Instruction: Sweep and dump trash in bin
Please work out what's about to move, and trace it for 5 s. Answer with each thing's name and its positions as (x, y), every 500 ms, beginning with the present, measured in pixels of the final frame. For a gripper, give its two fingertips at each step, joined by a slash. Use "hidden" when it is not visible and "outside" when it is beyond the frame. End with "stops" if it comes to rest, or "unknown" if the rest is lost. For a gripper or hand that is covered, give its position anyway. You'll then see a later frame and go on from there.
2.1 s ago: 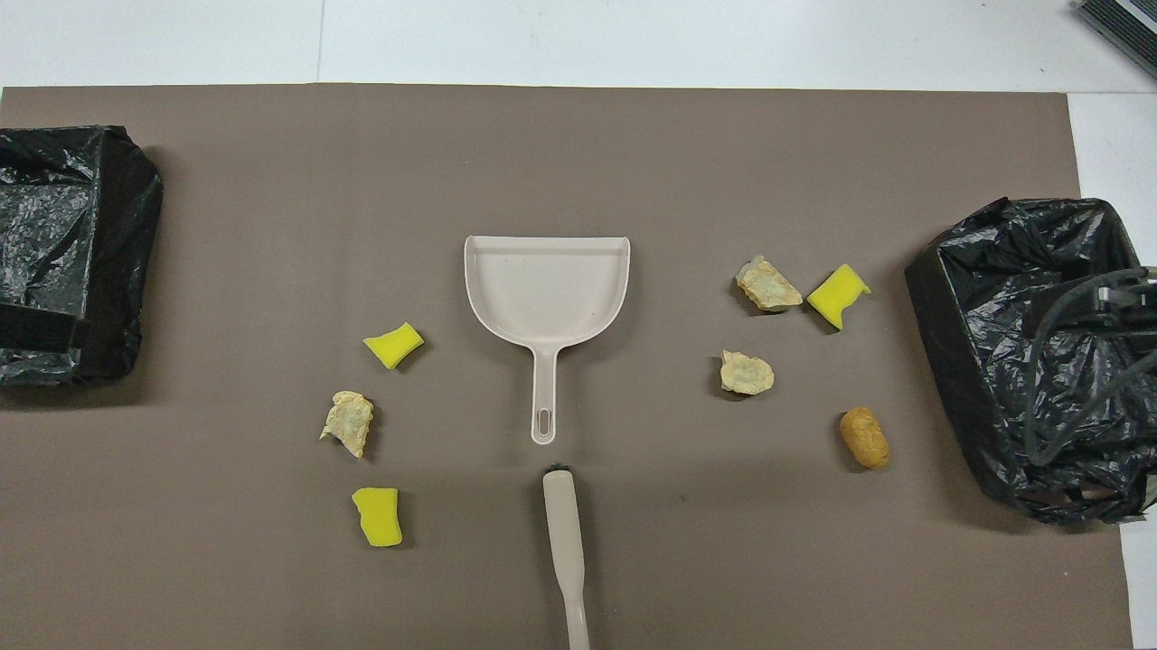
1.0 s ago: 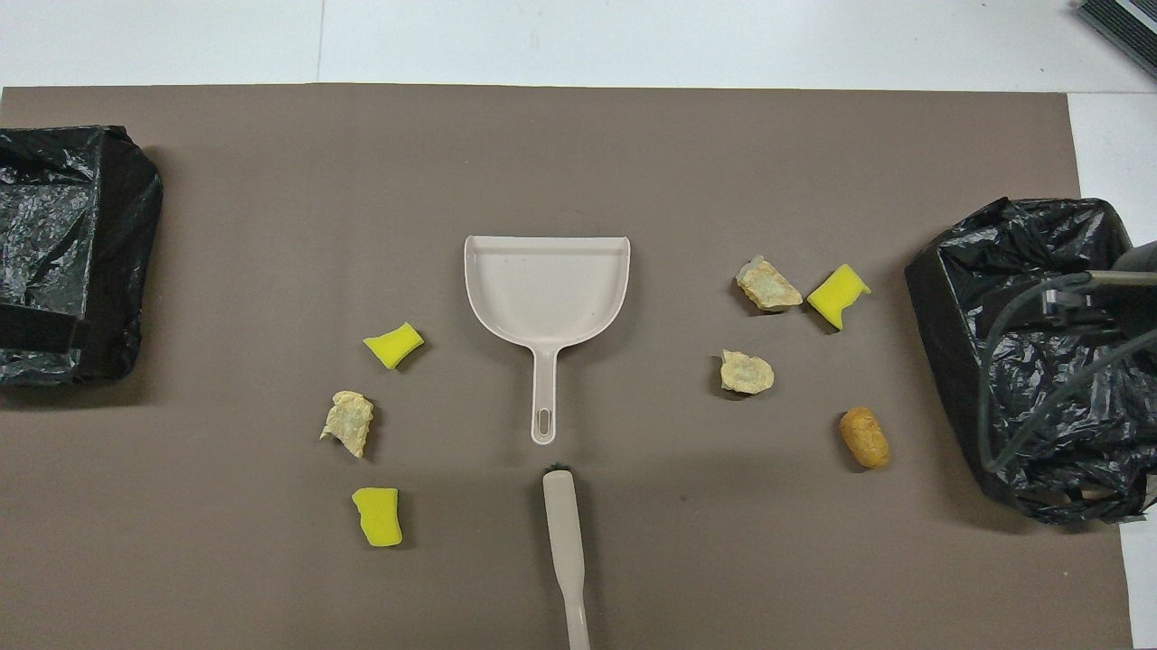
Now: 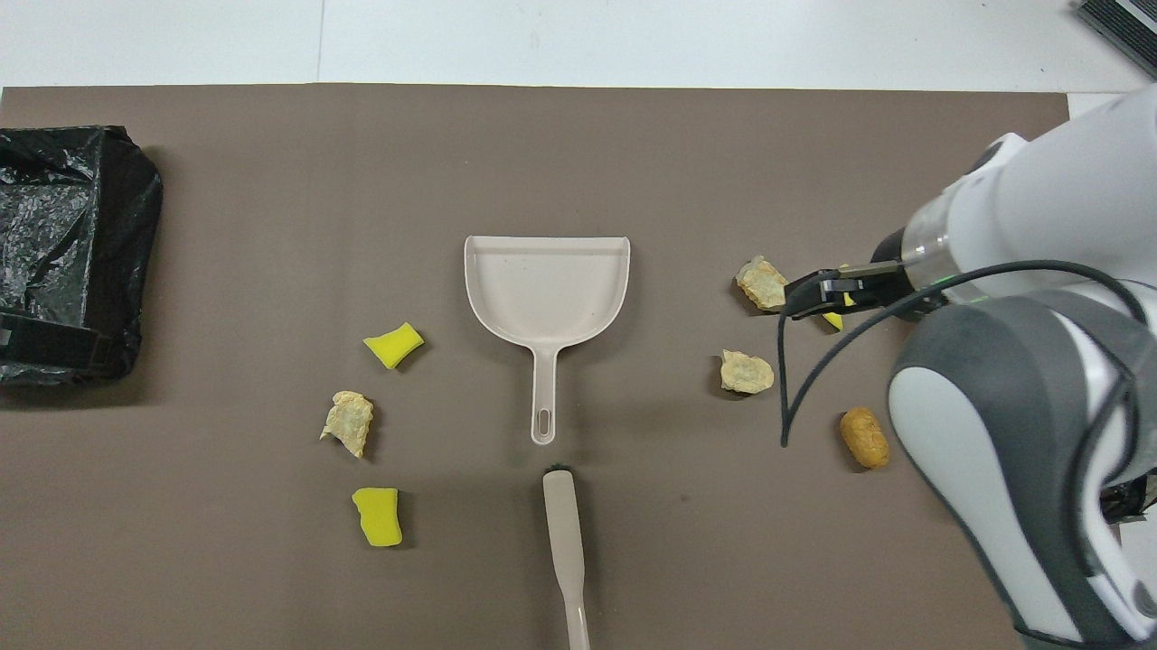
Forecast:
beige dustpan: (548, 311) (548, 311) (548, 311) (548, 311) (553, 297) (583, 264) (640, 252) (671, 288) (681, 326) (668, 344) (660, 361)
beige hand brush: (568, 560) (568, 560) (568, 560) (568, 560) (568, 560) (568, 560) (568, 560) (568, 560) (561, 559) (539, 556) (400, 482)
robot's left gripper: (109, 349)/outside (134, 353)/(21, 325) (144, 357)/(32, 327) (143, 373)/(31, 344) (230, 463)/(127, 433) (354, 515)/(261, 492) (529, 567)/(443, 557) (609, 602)/(538, 598) (604, 628)/(545, 627) (547, 621)/(528, 619) (425, 534)/(404, 538)
robot's right gripper: (824, 298)/(743, 302) (657, 323)/(582, 321) (576, 388)/(507, 380) (580, 402)/(528, 396) (565, 389)/(542, 388) (633, 321)/(609, 327) (723, 307)/(704, 323) (784, 313)/(775, 335) (773, 344)/(768, 368) (767, 350)/(762, 374) (758, 352)/(757, 376)

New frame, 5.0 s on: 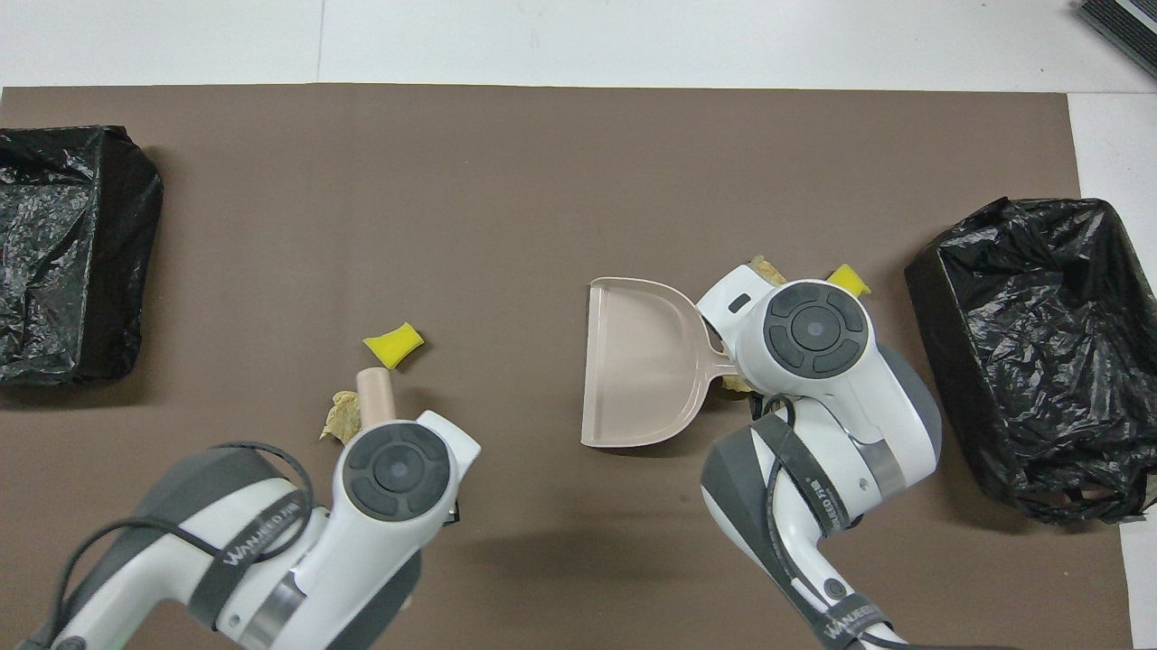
beige dustpan: (660, 363) (652, 371) (644, 379) (644, 381) stops
beige hand brush: (387, 475) (355, 494) (325, 511) (356, 481) (497, 455) (463, 470) (416, 487) (426, 496) (529, 489) (586, 483) (500, 441)
small yellow sponge piece: (394, 345) (394, 345) (394, 345) (394, 345) (458, 318) (463, 316) (463, 316) (465, 315) (471, 312) stops
striped pastry piece: (347, 422) (347, 422) (348, 422) (372, 408) (533, 378) (565, 380) (588, 385) (603, 388) stops
oblong yellow sponge piece: hidden hidden (378, 517) (371, 522) hidden hidden hidden (478, 447) (568, 440) (625, 437) (595, 439)
robot's left gripper: (410, 527)/(388, 531) (316, 558)/(294, 566) (359, 541)/(340, 552) (428, 482)/(409, 488) (529, 504)/(509, 502) (495, 539)/(473, 537) (417, 561)/(395, 564) (432, 505)/(413, 513) (558, 484)/(539, 489) (623, 529)/(602, 533) (532, 487)/(511, 493)
robot's right gripper: (758, 352)/(757, 376) (751, 354)/(752, 378) (742, 352)/(744, 376) (733, 359)/(736, 383) stops

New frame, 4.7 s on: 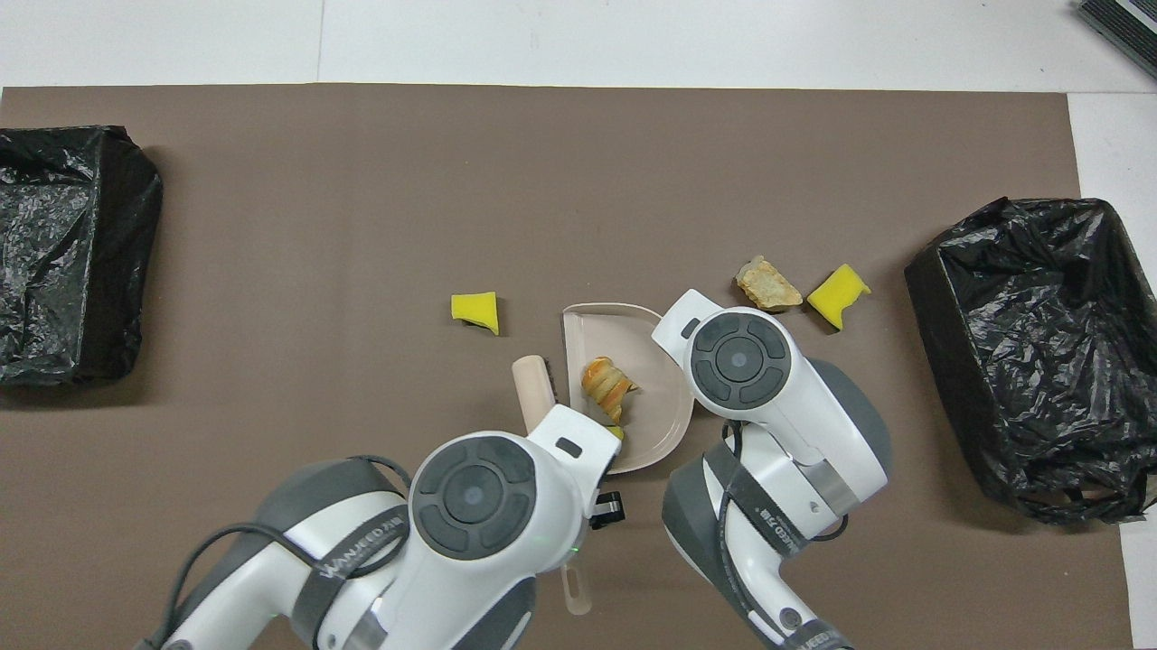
beige dustpan: (640, 388) (640, 388) (640, 388) (640, 388) (640, 388) (651, 384) (647, 379) (627, 374) (710, 308) (866, 260) (952, 263)
beige hand brush: (551, 480) (451, 404) (415, 370) (466, 404) (521, 444) (609, 483) (592, 501) (569, 509) (519, 596) (531, 619) (534, 618)
small yellow sponge piece: (475, 311) (475, 311) (475, 311) (526, 331) (578, 352) (629, 359) (620, 359) (600, 354) (679, 288) (828, 238) (913, 245)
striped pastry piece: (607, 386) (607, 386) (607, 386) (607, 386) (607, 386) (665, 390) (662, 388) (642, 383) (724, 322) (875, 276) (962, 279)
oblong yellow sponge piece: (607, 441) (583, 438) (575, 437) (575, 437) (575, 437) (648, 431) (623, 428) (603, 418) (683, 357) (832, 312) (917, 318)
robot's left gripper: (582, 521)/(560, 526) (473, 447)/(452, 451) (392, 397)/(373, 395) (457, 438)/(439, 433) (583, 514)/(564, 511) (620, 529)/(600, 527) (609, 550)/(587, 550) (563, 597)/(538, 598) outside outside outside
robot's right gripper: (739, 362)/(741, 386) (739, 362)/(741, 386) (740, 362)/(742, 386) (740, 362)/(742, 386) (740, 362)/(743, 386) (751, 363)/(752, 387) (732, 357)/(733, 379) (731, 343)/(732, 366) (821, 294)/(822, 319) (987, 240)/(989, 268) outside

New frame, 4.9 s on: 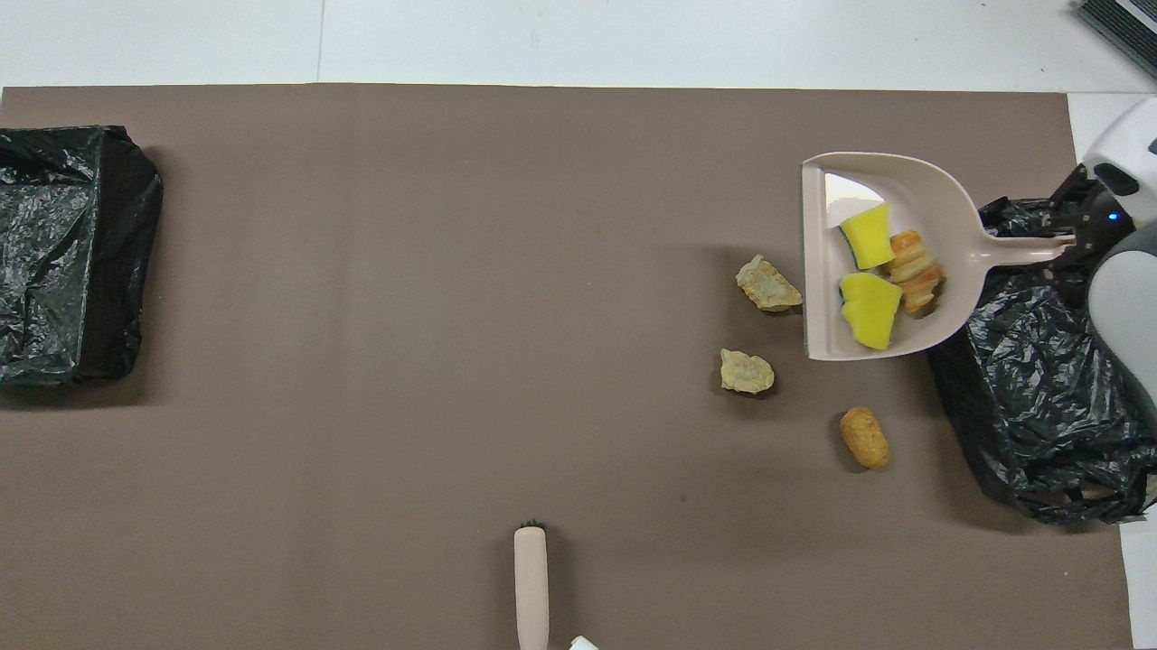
beige dustpan: (906, 255) (1106, 293) (1116, 299) (1137, 293) (1150, 287) (1130, 292) (1082, 299) (935, 273) (753, 254) (635, 278) (568, 313)
small yellow sponge piece: (868, 235) (1059, 279) (1058, 289) (1028, 296) (1009, 300) (1009, 300) (1009, 300) hidden hidden (1009, 300) (1009, 300)
striped pastry piece: (913, 273) (1121, 301) (1116, 310) (1052, 339) (1012, 358) (1012, 358) (1012, 358) hidden hidden (1012, 358) (1012, 358)
oblong yellow sponge piece: (870, 309) (1075, 349) (1083, 359) (1051, 396) (1030, 419) (1030, 419) (1030, 419) hidden hidden (1030, 419) (1030, 419)
robot's left gripper: outside outside (524, 566)/(448, 573) (376, 470)/(293, 470) (253, 429)/(159, 417) (161, 385)/(53, 370) (111, 313)/(2, 301) (106, 309)/outside (85, 315)/outside (62, 316)/outside (62, 316)/outside
robot's right gripper: (1143, 253)/(1144, 281) outside outside outside outside outside outside (1013, 277)/(1004, 303) (825, 320)/(805, 336) (682, 365)/(658, 371) (568, 402)/(545, 403)

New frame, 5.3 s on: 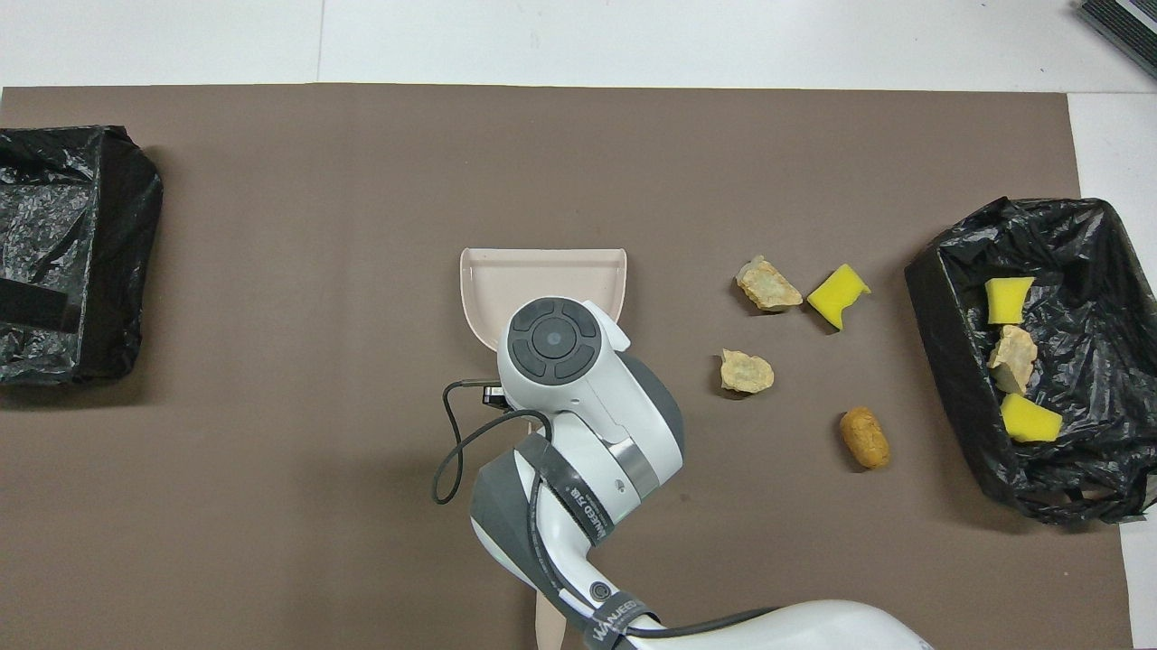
beige hand brush: (551, 610) hidden hidden (551, 610) (552, 611) (563, 615) (643, 582) (741, 528) (857, 485) (922, 474) (887, 481)
brown oval nugget: (864, 437) (864, 437) (864, 437) (864, 437) (864, 437) (864, 437) (864, 437) (864, 437) (864, 437) (864, 437) (837, 438)
robot's left gripper: (62, 316)/outside (62, 316)/outside (62, 316)/outside (62, 316)/outside (117, 332)/outside (397, 337)/(304, 335) (547, 373)/(473, 379) (563, 388)/(497, 392) (555, 403)/(532, 404) (489, 400)/(468, 390) (459, 410)/(447, 389)
robot's right gripper: (557, 404)/(529, 403) (581, 441)/(510, 437) (574, 573)/(500, 567) outside outside outside (650, 639)/(629, 636) (782, 548)/(762, 547) (906, 491)/(885, 490) (959, 518)/(939, 516) (887, 520)/(867, 521)

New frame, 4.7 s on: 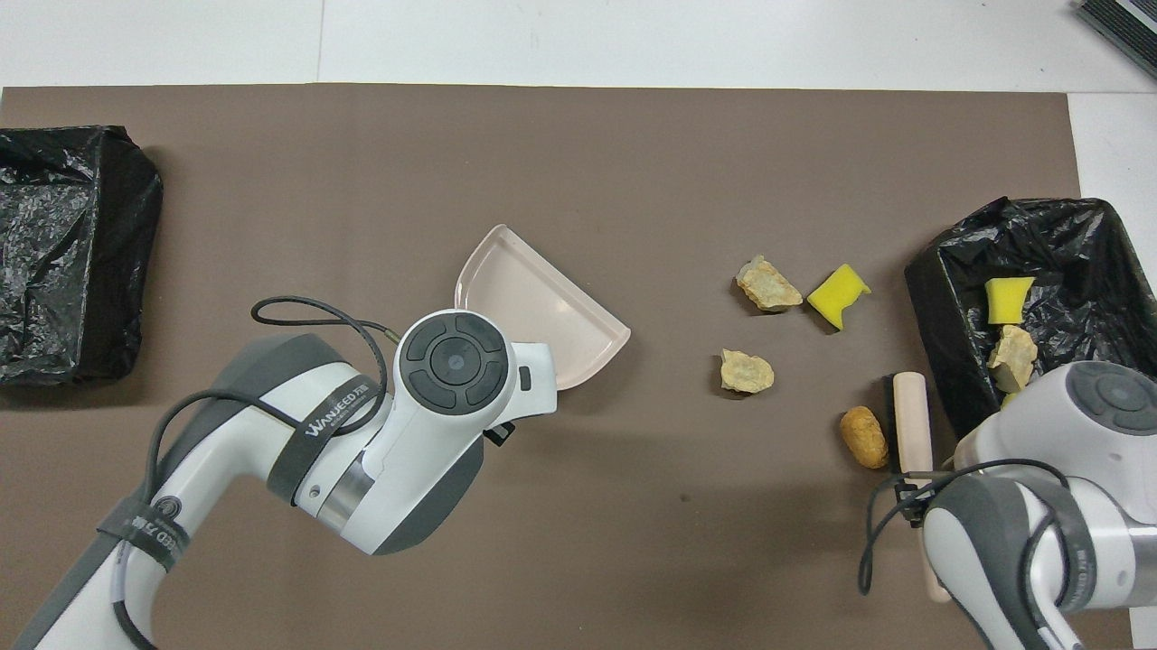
beige dustpan: (521, 329) (540, 358) (555, 376) (553, 383) (540, 366) stops
beige hand brush: (922, 482) (853, 480) (725, 475) (641, 478) (628, 470) (774, 417) (878, 373) (896, 356) hidden (707, 370) (648, 394)
notched yellow sponge piece: (837, 294) (837, 294) (837, 294) (837, 294) (837, 294) (837, 294) (842, 291) (840, 286) (793, 286) (700, 299) (605, 335)
angular tan pastry piece: (768, 283) (768, 283) (768, 283) (768, 283) (768, 283) (768, 283) (768, 283) (768, 283) (737, 282) (669, 272) (602, 270)
round pale pastry piece: (745, 372) (745, 372) (685, 354) (657, 341) (665, 345) (665, 345) (665, 345) (665, 345) (665, 345) (646, 353) hidden
brown oval nugget: (864, 437) (811, 439) (688, 434) (615, 430) (579, 423) (574, 418) stops
robot's right gripper: (933, 520)/(913, 519) (825, 518)/(806, 518) (731, 515)/(713, 514) (647, 520)/(629, 517) (642, 511)/(622, 510) (792, 452)/(771, 452) (932, 405)/(911, 411) (925, 373)/(906, 379) (818, 387)/(799, 390) (737, 396)/(720, 402) (675, 428)/(660, 437)

